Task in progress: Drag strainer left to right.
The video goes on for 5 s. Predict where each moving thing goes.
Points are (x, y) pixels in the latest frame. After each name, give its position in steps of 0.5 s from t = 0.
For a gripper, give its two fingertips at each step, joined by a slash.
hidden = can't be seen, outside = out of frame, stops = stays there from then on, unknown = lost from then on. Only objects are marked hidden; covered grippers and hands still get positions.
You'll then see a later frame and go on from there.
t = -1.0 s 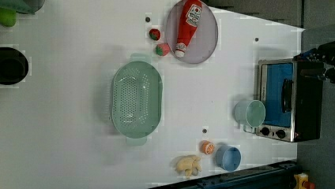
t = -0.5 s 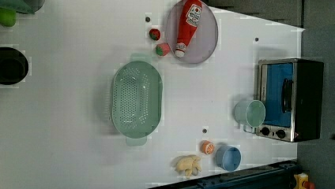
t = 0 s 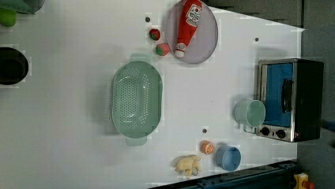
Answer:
green oval strainer: (136, 99) (136, 99) (136, 99) (138, 100) (141, 102) (146, 102) (160, 104) (177, 101) (191, 100) (203, 100) (215, 99)
black robot gripper: outside (198, 117)/(221, 136) (155, 110)/(169, 135) (142, 104)/(151, 128) (145, 94)/(151, 118) (151, 91)/(156, 115) (163, 96)/(166, 119) (177, 93)/(180, 115) (189, 93)/(193, 115) (201, 92)/(205, 114) (212, 92)/(216, 113)

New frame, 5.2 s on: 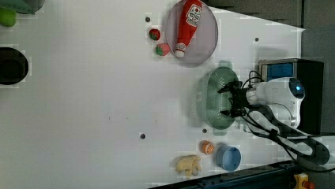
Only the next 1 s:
black robot gripper: (217, 91)/(220, 112) (226, 90)/(227, 110) (227, 96)/(233, 116)

